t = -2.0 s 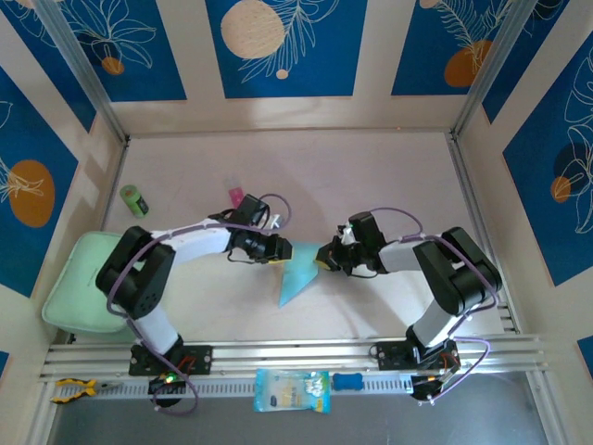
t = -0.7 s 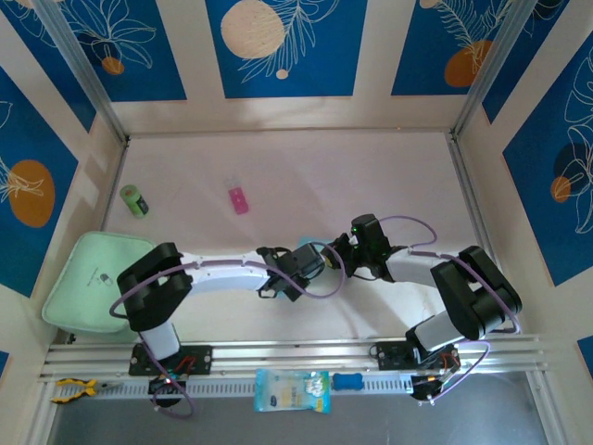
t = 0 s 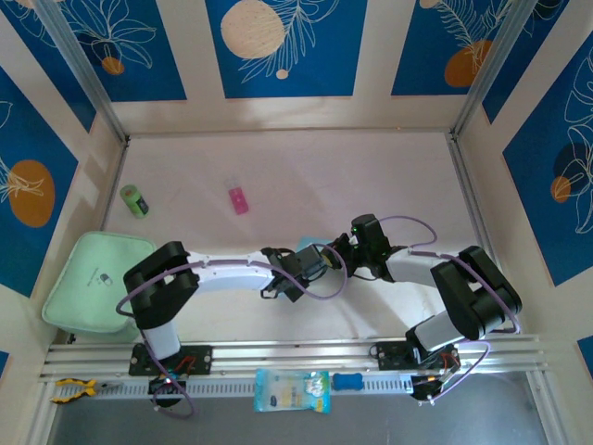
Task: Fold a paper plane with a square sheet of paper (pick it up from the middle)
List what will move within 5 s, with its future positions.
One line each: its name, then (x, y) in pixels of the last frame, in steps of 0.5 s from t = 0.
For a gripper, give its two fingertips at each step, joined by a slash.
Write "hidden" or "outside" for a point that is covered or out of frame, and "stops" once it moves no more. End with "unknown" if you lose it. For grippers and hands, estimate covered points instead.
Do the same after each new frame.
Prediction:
robot's left gripper: (291, 278)/(296, 283) (292, 279)/(294, 282) (290, 279)/(294, 283) (291, 279)/(294, 282) (291, 280)/(294, 283) (292, 281)/(292, 282) (293, 282)/(293, 283) (299, 284)/(299, 284) stops
robot's right gripper: (322, 254)/(322, 255) (322, 254)/(322, 255) (322, 254)/(322, 254) (322, 254)/(322, 255) (322, 254)/(323, 255) (322, 254)/(324, 256) (337, 249)/(343, 258) (345, 257)/(351, 267) (335, 258)/(340, 264) (322, 262)/(328, 266) (311, 259)/(315, 262)

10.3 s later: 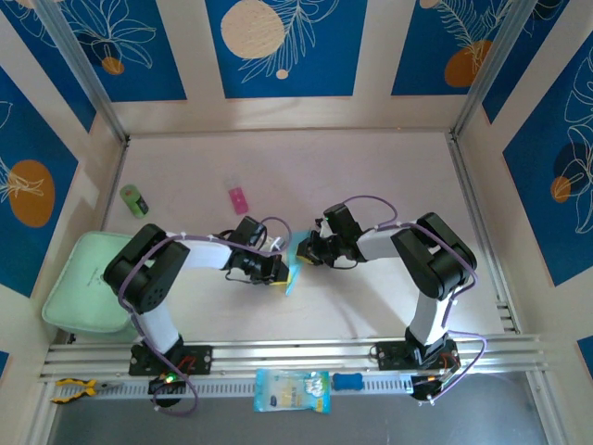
robot's left gripper: (288, 282)/(289, 282) (286, 286)/(287, 286) (284, 290)/(286, 289) (294, 277)/(294, 276) (300, 276)/(301, 276) (297, 283)/(298, 283) (292, 289)/(292, 289) (286, 299)/(287, 298) (282, 301)/(285, 301) (287, 285)/(291, 284) (293, 271)/(294, 271)

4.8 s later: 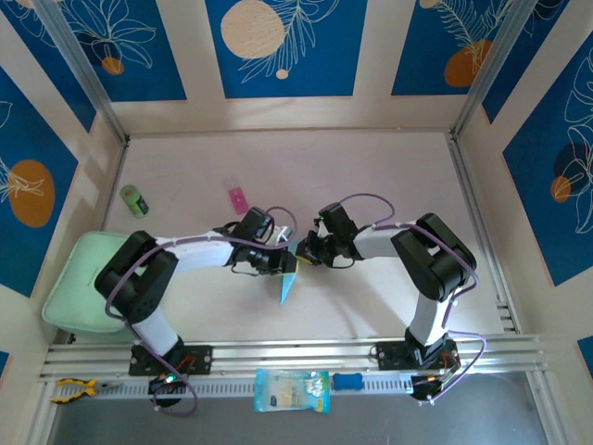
light blue folded paper plane: (291, 265) (292, 267) (296, 271) stops
robot's left gripper: (294, 271)/(297, 270) (292, 276)/(292, 276) (298, 285)/(298, 285) (298, 285)/(298, 285) (298, 285)/(298, 285) (298, 285)/(298, 285) (298, 285)/(298, 285) (298, 286)/(298, 286) (291, 304)/(291, 304) (289, 306)/(289, 306) (282, 309)/(282, 309)
robot's right gripper: (297, 256)/(299, 257) (298, 256)/(301, 258) (309, 258)/(311, 260) (305, 269)/(307, 270) (320, 254)/(322, 256) (326, 245)/(329, 247) (308, 263)/(309, 264) stops

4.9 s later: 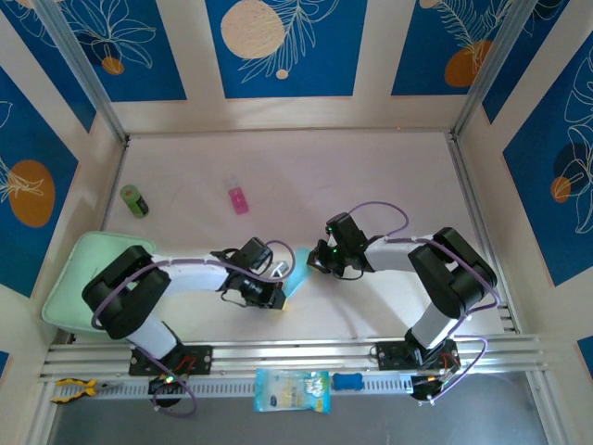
robot's left gripper: (283, 308)/(283, 308) (276, 304)/(276, 304) (302, 284)/(302, 284) (297, 290)/(298, 290) (284, 301)/(285, 301) (288, 288)/(289, 288) stops
robot's right gripper: (311, 263)/(311, 263) (311, 262)/(312, 263) (311, 262)/(312, 262) (311, 262)/(312, 263) (311, 262)/(312, 263) (311, 262)/(312, 263) (312, 261)/(314, 261) (298, 274)/(299, 274) (301, 277)/(301, 278) (298, 280)/(298, 281) (307, 273)/(308, 273)

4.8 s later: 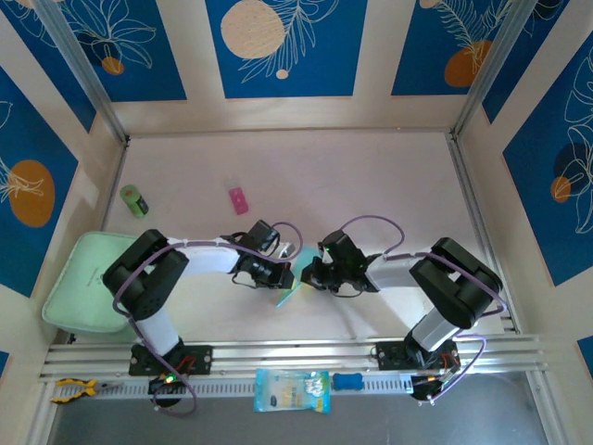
light blue folded paper plane: (300, 270) (302, 269) (304, 269) (304, 269) (304, 269) (304, 269) (304, 269) (305, 268) (295, 262) (276, 256) (276, 257)
robot's left gripper: (291, 287)/(292, 287) (292, 287)/(292, 287) (295, 288)/(295, 288) (276, 269)/(282, 268) (283, 278)/(287, 277) (286, 284)/(291, 283) (289, 286)/(294, 285) (298, 287)/(300, 286) (289, 276)/(289, 276) (271, 268)/(271, 268) (269, 271)/(270, 271)
robot's right gripper: (303, 279)/(303, 279) (320, 260)/(320, 261) (321, 273)/(323, 273) (318, 276)/(321, 278) (311, 277)/(315, 279) (309, 278)/(312, 279) (310, 281)/(312, 282) (309, 282)/(312, 283) (316, 279)/(318, 281) (323, 276)/(326, 278) (323, 276)/(327, 278)

